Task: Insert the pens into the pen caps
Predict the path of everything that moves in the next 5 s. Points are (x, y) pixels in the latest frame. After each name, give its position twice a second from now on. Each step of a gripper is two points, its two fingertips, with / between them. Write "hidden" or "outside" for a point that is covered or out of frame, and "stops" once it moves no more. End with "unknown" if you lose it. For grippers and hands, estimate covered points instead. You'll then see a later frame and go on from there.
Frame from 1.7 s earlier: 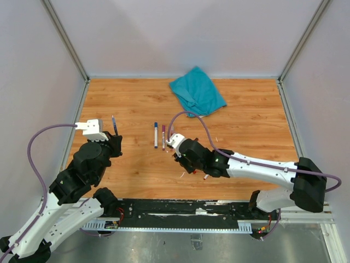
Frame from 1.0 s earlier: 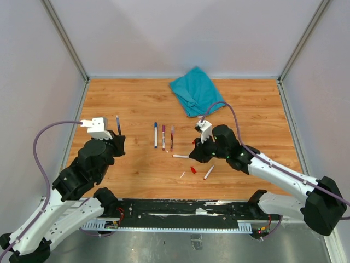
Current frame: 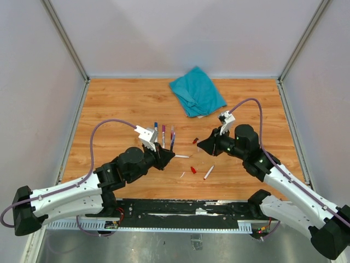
clear pen cap: (198, 147) (193, 139) (187, 131) (184, 127) (182, 128) (179, 129) (178, 130) (179, 131) stops
robot's right gripper: (198, 144)/(200, 143) (195, 132)/(196, 131) (189, 124)/(190, 124) (184, 124)/(184, 123) (181, 124)/(181, 123) (177, 128)/(178, 127) (180, 126)/(180, 125) (179, 128)/(180, 127) (178, 131)/(179, 130) (179, 135)/(180, 134) (178, 139)/(180, 137)

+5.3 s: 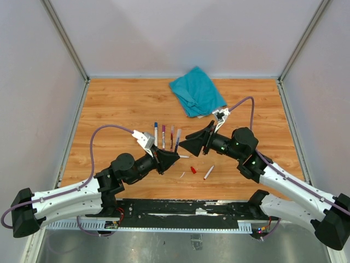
thin dark blue pen: (177, 144) (177, 145) (177, 145) (177, 146) (178, 150) (179, 155) (178, 160) (178, 163) (176, 157) (174, 148) (179, 141)
clear pen cap: (179, 134) (178, 134) (178, 135) (178, 136) (180, 140) (181, 146) (181, 151) (181, 154) (178, 147) (176, 139) (180, 132)
robot's left gripper: (178, 155)/(179, 155) (178, 155)/(179, 155) (178, 155)/(179, 155) (178, 155)/(179, 155) (179, 158)/(179, 158) (179, 162)/(180, 162) (178, 167)/(179, 167) (178, 170)/(178, 170) (178, 164)/(179, 164) (175, 159)/(175, 159) (179, 151)/(180, 151)
robot's right gripper: (179, 143)/(185, 137) (180, 127)/(188, 122) (173, 130)/(177, 127) (173, 132)/(174, 131) (176, 137)/(177, 136) (178, 142)/(179, 141) (176, 149)/(178, 148) (177, 152)/(179, 151) (179, 153)/(186, 148) (192, 154)/(205, 147) (204, 150)/(223, 144)

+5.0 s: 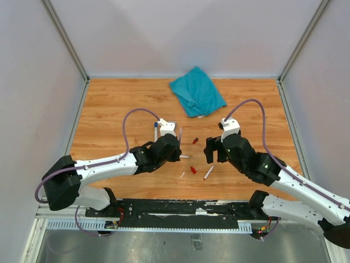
robot's left gripper: (179, 151)/(180, 151) (179, 149)/(180, 149) (179, 149)/(180, 149) (179, 147)/(180, 147) (179, 144)/(179, 144) (177, 143)/(178, 143) (177, 143)/(180, 142) (177, 142)/(181, 142) (173, 139)/(180, 140) (174, 147)/(182, 152) (176, 150)/(183, 155)
robot's right gripper: (205, 149)/(223, 144) (213, 152)/(231, 149) (214, 153)/(232, 151) (215, 152)/(233, 150) (215, 154)/(233, 153) (215, 156)/(233, 154) (215, 157)/(232, 155) (214, 157)/(232, 156) (213, 157)/(230, 155) (210, 160)/(226, 156) (209, 161)/(225, 157)

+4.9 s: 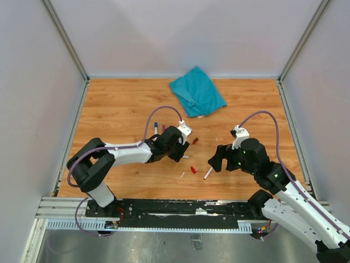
white pen: (181, 156) (181, 156) (181, 157) hidden hidden hidden (185, 157) (191, 161) (193, 163) stops
robot's left gripper: (176, 149)/(183, 155) (178, 153)/(183, 158) (179, 156)/(182, 159) (178, 160)/(182, 163) (178, 163)/(180, 164) (178, 163)/(178, 164) (182, 160)/(183, 160) (191, 163)/(192, 163) (193, 163)/(194, 163) stops
robot's right gripper: (209, 161)/(225, 157) (209, 161)/(225, 157) (209, 161)/(225, 157) (209, 162)/(225, 157) (209, 162)/(225, 158) (208, 161)/(224, 157) (206, 157)/(221, 154) (199, 154)/(211, 154) (194, 153)/(203, 153) (191, 150)/(199, 151) (193, 152)/(198, 153)

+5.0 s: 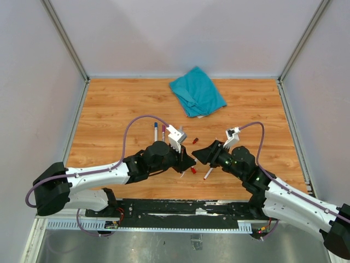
white pen: (193, 163) (195, 158) (195, 159) (193, 159) (177, 149) (162, 142) (155, 138) (149, 135) (141, 133) (134, 131) (133, 132)
red pen cap: (193, 170) (193, 170) (193, 170) (193, 170) (193, 170) hidden hidden hidden hidden hidden (183, 182)
robot's left gripper: (195, 162)/(195, 162) (194, 161)/(196, 162) (194, 162)/(197, 164) (194, 163)/(195, 163) (177, 154)/(178, 154) (161, 147)/(162, 147) (155, 142)/(155, 142) (151, 141)/(152, 141) (143, 138)/(143, 138) (135, 136)/(136, 136) (134, 137)/(135, 137)
robot's right gripper: (193, 152)/(198, 153) (194, 155)/(195, 155) (194, 155)/(195, 155) (195, 154)/(200, 154) (206, 160)/(213, 159) (195, 166)/(202, 163) (189, 172)/(195, 169) (192, 173)/(195, 171) (190, 176)/(191, 174) (184, 185)/(185, 182) (184, 183)/(187, 170)

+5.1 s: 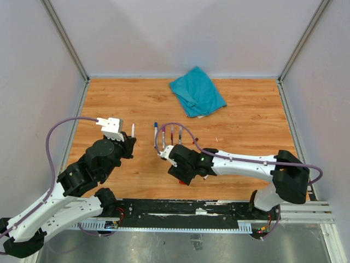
red pen cap: (183, 182) (183, 182) (183, 182) hidden hidden hidden hidden hidden hidden (178, 176) (178, 176)
robot's right gripper: (183, 179)/(189, 167) (176, 173)/(190, 168) (173, 174)/(190, 176) (174, 179)/(189, 182) (179, 182)/(187, 184) (180, 181)/(186, 181) (176, 178)/(180, 173) (178, 180)/(180, 174) (176, 176)/(183, 162) (180, 171)/(195, 168) (175, 169)/(191, 172)

